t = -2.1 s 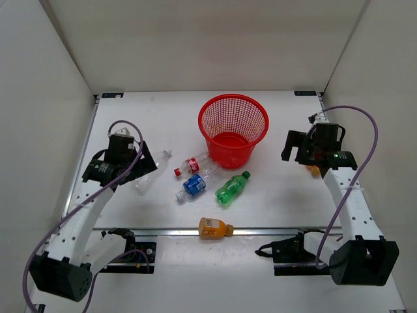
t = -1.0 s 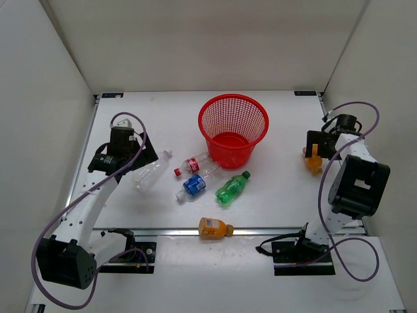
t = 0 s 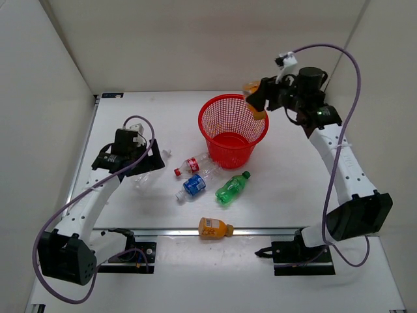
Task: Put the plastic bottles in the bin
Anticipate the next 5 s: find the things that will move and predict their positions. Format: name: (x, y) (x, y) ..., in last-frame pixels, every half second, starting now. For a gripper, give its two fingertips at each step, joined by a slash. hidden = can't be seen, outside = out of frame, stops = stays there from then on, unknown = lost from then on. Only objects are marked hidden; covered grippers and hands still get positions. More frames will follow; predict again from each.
orange juice bottle: (255, 100) (231, 135) (225, 143) (228, 139) stops
clear unlabelled bottle: (152, 171) (152, 171) (151, 169) (149, 165) (181, 89) (231, 112) (239, 132) stops
green bottle: (232, 188) (232, 188) (232, 188) (232, 188) (232, 188) (232, 188) (232, 188) (233, 188) (253, 177) (288, 145) (250, 140)
robot's left gripper: (143, 170)/(163, 165) (138, 160)/(159, 157) (143, 174)/(162, 173) (142, 169)/(157, 169) (176, 93)/(193, 93) (216, 108)/(238, 111) (181, 133)/(202, 135) (148, 179)/(167, 175) (148, 184)/(168, 180) (161, 185)/(181, 185) (170, 185)/(189, 190)
robot's right gripper: (250, 98)/(261, 94) (222, 115)/(239, 106) (258, 121)/(277, 116) (282, 151)/(305, 153) (273, 178)/(297, 179) (252, 189)/(273, 189) (233, 185)/(256, 186) (226, 181)/(247, 187) (249, 178)/(263, 185) (290, 115)/(306, 122) (227, 120)/(247, 115)

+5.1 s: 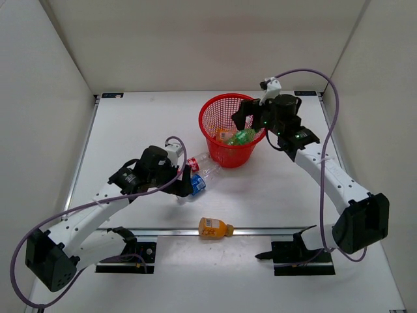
orange juice bottle: (215, 228) (215, 228) (215, 229) (223, 196) (232, 146) (226, 137) (221, 130) stops
blue-label bottle: (198, 183) (198, 183) (198, 183) (198, 183) (198, 183) (198, 183) (198, 183) (197, 183) (195, 180) (202, 154) (223, 102)
red-label bottle: (194, 164) (194, 164) (194, 164) (194, 164) (194, 164) (194, 164) (194, 164) (194, 164) (189, 159) (182, 152) (176, 147)
robot's left gripper: (175, 184)/(193, 190) (206, 206)/(218, 221) (211, 222)/(220, 239) (214, 212)/(222, 226) (225, 113)/(242, 120) (221, 108)/(244, 111) (142, 167)/(164, 161) (121, 179)/(143, 169) (123, 178)/(146, 170) (123, 177)/(146, 169) (131, 173)/(153, 166)
robot's right gripper: (233, 115)/(254, 110) (270, 136)/(294, 134) (273, 159)/(295, 159) (275, 161)/(297, 162) (275, 162)/(298, 164) (262, 175)/(284, 171) (224, 210)/(231, 186) (204, 196)/(201, 172) (200, 194)/(197, 172) (197, 196)/(196, 181) (217, 116)/(228, 103)

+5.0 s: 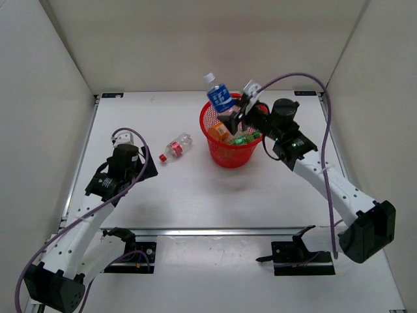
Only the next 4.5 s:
blue-label bottle: (222, 102) (229, 111) (230, 128) stops
red-label bottle: (177, 147) (173, 144) (172, 145) (174, 159) (165, 176) (158, 186) (156, 181) (188, 150) (245, 105) (248, 125)
robot's left gripper: (131, 173)/(153, 166) (151, 133)/(171, 130) (162, 131)/(176, 130) (173, 149)/(188, 150) (143, 154)/(162, 145) (151, 193)/(165, 177) (154, 192)/(163, 180) (174, 122)/(187, 113) (240, 113)/(256, 111) (208, 118)/(231, 116)
robot's right gripper: (217, 116)/(229, 102) (225, 119)/(241, 106) (258, 105)/(281, 92) (283, 125)/(306, 121) (271, 137)/(293, 132) (266, 144)/(286, 139) (274, 145)/(295, 141) (290, 156)/(313, 161) (294, 164)/(318, 170) (293, 167)/(317, 172)

